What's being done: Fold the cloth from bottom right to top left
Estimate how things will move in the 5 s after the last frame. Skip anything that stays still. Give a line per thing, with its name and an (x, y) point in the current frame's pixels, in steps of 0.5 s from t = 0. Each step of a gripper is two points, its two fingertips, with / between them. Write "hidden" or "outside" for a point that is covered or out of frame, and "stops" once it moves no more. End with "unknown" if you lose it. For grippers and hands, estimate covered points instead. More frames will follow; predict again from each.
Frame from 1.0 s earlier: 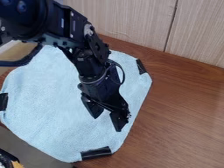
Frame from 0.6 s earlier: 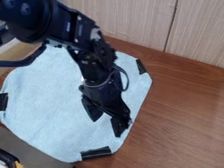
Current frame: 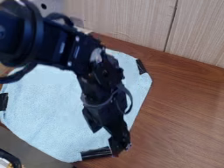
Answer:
light blue cloth with black taped corners: (72, 97) (72, 97) (72, 97) (74, 97) (76, 91) (75, 81) (73, 76) (72, 73) (72, 74) (72, 75) (70, 76)
black robot gripper: (95, 133)/(115, 156) (91, 144)/(110, 167) (94, 147)/(107, 162) (101, 147)/(106, 151) (105, 124)/(110, 127) (99, 86)/(103, 88) (76, 60)/(79, 61) (70, 64)/(74, 65) (69, 64)/(80, 67) (66, 62)/(84, 69) (62, 63)/(81, 70)

